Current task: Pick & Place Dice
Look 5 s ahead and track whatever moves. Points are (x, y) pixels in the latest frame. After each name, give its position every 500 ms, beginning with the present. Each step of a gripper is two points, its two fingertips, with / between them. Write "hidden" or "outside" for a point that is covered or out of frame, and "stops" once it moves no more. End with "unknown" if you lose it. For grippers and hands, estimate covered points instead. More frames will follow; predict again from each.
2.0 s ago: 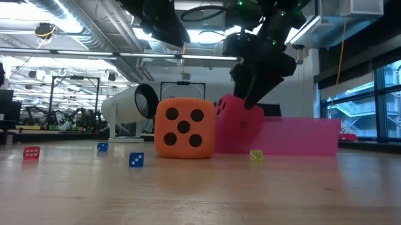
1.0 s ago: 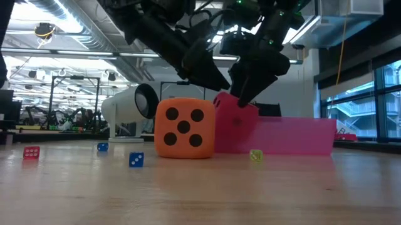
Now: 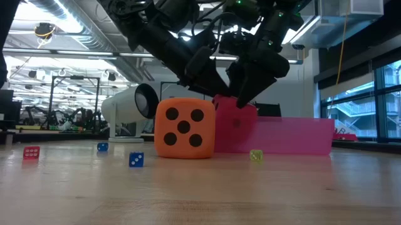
large pink die: (232, 120) (232, 122) (231, 122) (230, 122) (228, 122) (227, 125) (226, 128) stops
robot's left gripper: (221, 102)/(229, 101) (218, 107)/(226, 105) (217, 108)/(226, 105) (216, 109)/(225, 107) (213, 99)/(221, 95) (210, 97)/(217, 93) (197, 87)/(204, 84) (196, 71)/(200, 64) (212, 50)/(212, 34) stops
robot's right gripper: (237, 106)/(226, 104) (238, 105)/(226, 103) (237, 103)/(226, 100) (244, 94)/(232, 91) (244, 93)/(237, 93) (223, 95)/(223, 95) (222, 109)/(222, 109) (231, 76)/(231, 76) (230, 83)/(230, 83) (224, 78)/(224, 78) (231, 81)/(231, 81)

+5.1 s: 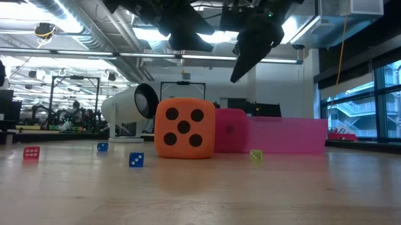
robot's left gripper: (212, 49)/(213, 33) (204, 61)/(208, 49) (186, 61)/(189, 51) (159, 62)/(159, 52) (136, 47)/(135, 34) (147, 39)/(148, 20) stops
robot's right gripper: (233, 82)/(233, 82) (240, 82)/(240, 82) (256, 86)/(256, 86) (263, 70)/(263, 70) (269, 68)/(269, 69) (251, 59)/(251, 59) (244, 71)/(241, 76) (241, 63)/(236, 74) (210, 69)/(206, 82) (181, 98)/(178, 104) (182, 98)/(179, 102)

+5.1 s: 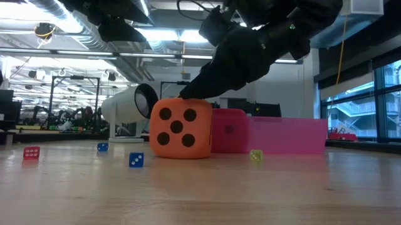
robot's right gripper: (181, 97)/(179, 101) (178, 96)/(180, 102) (179, 98)/(183, 103) (177, 95)/(184, 101) (178, 97)/(189, 107) (180, 99)/(189, 107) (173, 90)/(186, 98) (176, 91)/(190, 103) (174, 102)/(189, 110) (173, 108)/(187, 115) (174, 106)/(184, 113)

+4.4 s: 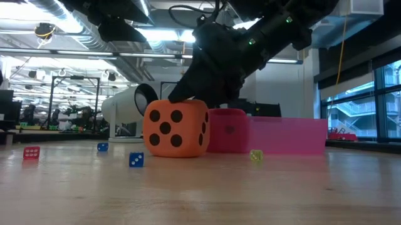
robot's right gripper: (173, 107)/(188, 115) (173, 106)/(184, 112) (173, 105)/(184, 113) (171, 101)/(180, 111) (172, 100)/(180, 110) (175, 101)/(180, 111) (176, 103)/(181, 114) (178, 99)/(182, 110) (180, 100)/(183, 111) (181, 98)/(183, 111) (182, 98)/(180, 109)

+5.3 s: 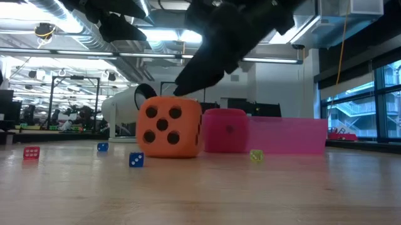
robot's right gripper: (178, 84)/(176, 95) (170, 86)/(179, 90) (163, 84)/(180, 87) (158, 94)/(175, 96) (155, 86)/(176, 94) (158, 91)/(180, 98) (164, 98)/(183, 104) (171, 105)/(189, 111) (181, 112)/(195, 118) (186, 114)/(192, 119) (187, 117)/(191, 119)

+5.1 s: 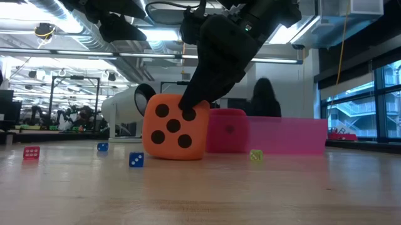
large pink die: (226, 131) (226, 131) (226, 131) (226, 131) (226, 131) (224, 131) (221, 130) (217, 130) stops
large orange die: (175, 127) (185, 79) (237, 83) (276, 89) (259, 107) (248, 113) (244, 120) (239, 129) stops
translucent pink bin: (262, 135) (262, 135) (262, 135) (262, 135) (262, 135) (260, 135) (256, 135) (251, 135) stops
robot's left gripper: (148, 37)/(145, 15) (148, 37)/(145, 15) (148, 37)/(145, 15) (148, 37)/(145, 15) (149, 35)/(151, 15) (153, 38)/(153, 23) (174, 60)/(182, 55) (199, 83)/(209, 78) (218, 106)/(230, 105) (229, 104)/(240, 102) (225, 108)/(235, 108)
robot's right gripper: (187, 117)/(191, 119) (193, 59)/(197, 75) (257, 33)/(256, 40) (284, 89)/(279, 81) (266, 103)/(255, 94) (252, 102)/(244, 101) (252, 114)/(242, 114) (245, 120)/(236, 119) stops

